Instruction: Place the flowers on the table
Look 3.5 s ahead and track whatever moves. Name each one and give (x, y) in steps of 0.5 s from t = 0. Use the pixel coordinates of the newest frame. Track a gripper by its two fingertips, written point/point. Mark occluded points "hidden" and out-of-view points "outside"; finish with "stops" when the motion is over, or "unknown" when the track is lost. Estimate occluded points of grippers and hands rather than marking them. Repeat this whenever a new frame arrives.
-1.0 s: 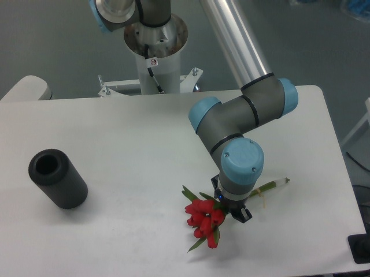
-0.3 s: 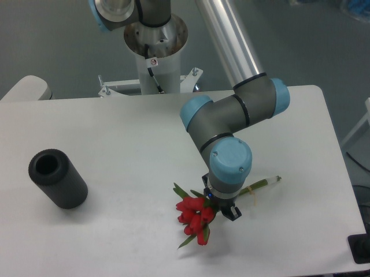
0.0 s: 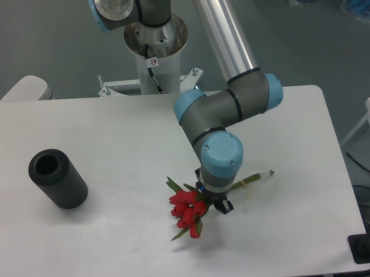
bouquet of red tulips: (209, 201) (176, 197) (160, 197) (161, 202) stops
gripper: (215, 202)/(211, 197) (181, 197)/(178, 193) (169, 199)/(160, 190) (174, 207)/(153, 184) (193, 209)/(173, 185) (214, 217)/(194, 192) (233, 225)/(213, 198) (237, 226)/(217, 199)

